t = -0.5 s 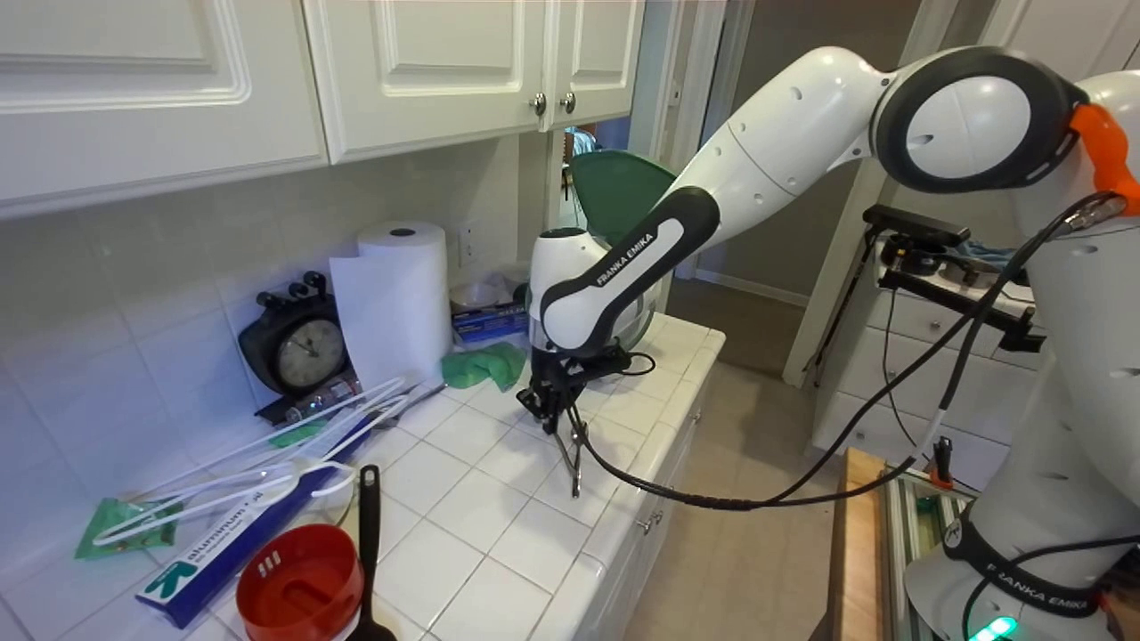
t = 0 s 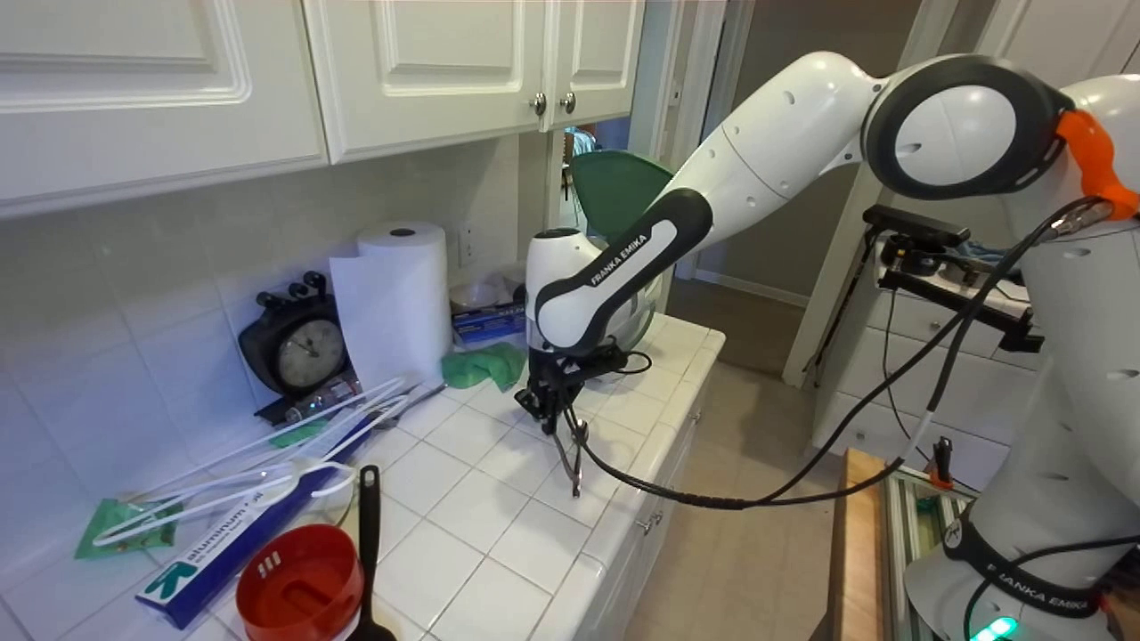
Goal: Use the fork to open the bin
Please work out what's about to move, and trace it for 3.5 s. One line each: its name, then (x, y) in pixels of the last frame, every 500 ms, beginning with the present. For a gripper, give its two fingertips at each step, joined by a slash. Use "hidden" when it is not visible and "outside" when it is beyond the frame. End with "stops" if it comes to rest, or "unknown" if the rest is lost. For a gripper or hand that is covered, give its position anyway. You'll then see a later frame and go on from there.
gripper: (551, 430)/(549, 431) (560, 428)/(540, 437) (566, 423)/(526, 442) (561, 424)/(522, 448) (566, 408)/(531, 439) (566, 384)/(533, 419) (568, 366)/(532, 399) (576, 355)/(539, 387)

